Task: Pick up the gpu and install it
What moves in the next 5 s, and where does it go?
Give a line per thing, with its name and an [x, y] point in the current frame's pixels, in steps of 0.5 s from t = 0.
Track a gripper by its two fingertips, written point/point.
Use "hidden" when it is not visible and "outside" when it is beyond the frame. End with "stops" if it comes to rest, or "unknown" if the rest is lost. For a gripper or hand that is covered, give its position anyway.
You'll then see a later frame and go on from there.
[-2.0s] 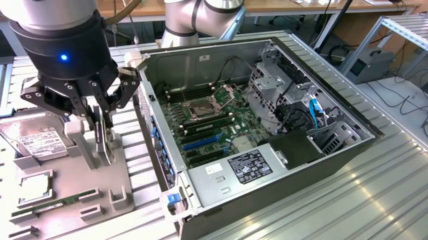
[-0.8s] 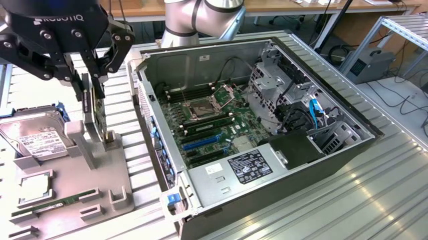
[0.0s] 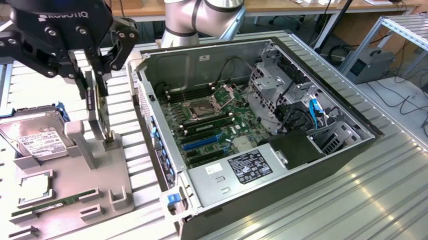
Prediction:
graphics card with black fan: [98, 109] [119, 104] [140, 98] [161, 92] [182, 86] [198, 83] [215, 79] [237, 73] [252, 68] [262, 65] [268, 63]
black two-finger gripper: [84, 98]/[104, 95] [106, 94]/[125, 91] [128, 90]/[146, 87] [150, 86]/[167, 83] [172, 82]/[188, 79] [190, 79]/[204, 76] [209, 76]/[221, 72] [234, 71]/[245, 67] [250, 69]/[260, 64] [261, 67]/[270, 61] [268, 66]/[276, 60]

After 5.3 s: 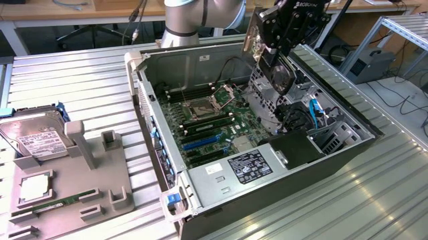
graphics card with black fan: [272, 61] [279, 59] [283, 58] [284, 58] [284, 57] [284, 57] [284, 58] [283, 58] [282, 58] stops
black two-finger gripper: [272, 65]/[280, 59] [281, 64]/[287, 58] [285, 63]/[292, 57] stops

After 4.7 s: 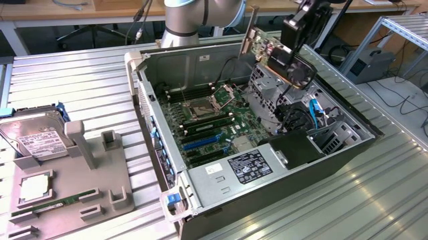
graphics card with black fan: [280, 58] [279, 58] [278, 59] [277, 59] [276, 59] [275, 60] [274, 61] [273, 62] [272, 63] [270, 65] [267, 67]
black two-finger gripper: [286, 64]/[290, 57] [286, 64]/[289, 58] [286, 65]/[289, 58] [286, 65]/[288, 58] [287, 65]/[288, 59] [289, 65]/[288, 59] [290, 65]/[288, 59] [291, 65]/[287, 59] [291, 65]/[287, 59] [289, 67]/[285, 61] [286, 69]/[282, 63]

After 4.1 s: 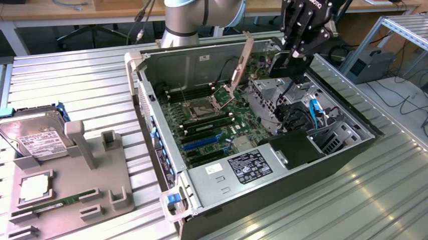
graphics card with black fan: [272, 63] [269, 66] [267, 68] [264, 70] [261, 72] [256, 77] [251, 82] [245, 88] [241, 93] [238, 97] [234, 99]
black two-finger gripper: [292, 65]/[287, 59] [289, 67]/[284, 61] [286, 69]/[281, 63] [283, 72]/[278, 66] [279, 74]/[275, 68] [274, 78]/[270, 72] [267, 84]/[263, 78] [260, 90]/[257, 84] [256, 95]/[253, 89] [253, 99]/[250, 93] [249, 101]/[246, 95]

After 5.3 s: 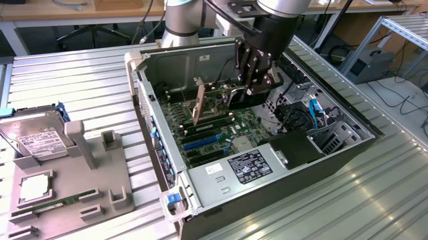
graphics card with black fan: [232, 99] [230, 100] [229, 100] [227, 101] [226, 102] [225, 103] [224, 104] [222, 105] [221, 106] stops
black two-finger gripper: [246, 101]/[243, 95] [245, 102]/[242, 96] [243, 102]/[240, 96] [241, 102]/[239, 96] [240, 102]/[237, 96] [238, 103]/[236, 97] [237, 104]/[234, 98] [236, 106]/[233, 100] [234, 107]/[232, 101] [233, 108]/[230, 102] [231, 109]/[229, 103]

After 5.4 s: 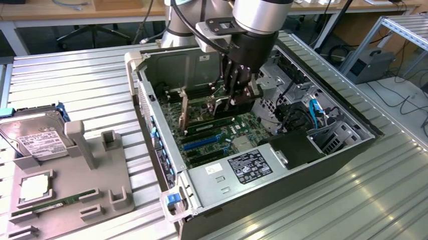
graphics card with black fan: [218, 109] [216, 108] [215, 107] [214, 107] [214, 108] [214, 110] [213, 111] [213, 112] [213, 114] [213, 115] [213, 118]
black two-finger gripper: [230, 110]/[228, 104] [228, 109]/[226, 103] [226, 109]/[224, 103] [225, 109]/[223, 103] [225, 111]/[223, 105] [224, 112]/[222, 106] [224, 114]/[222, 108] [223, 115]/[221, 109] [223, 116]/[221, 110] [223, 118]/[221, 112] [222, 120]/[220, 114]

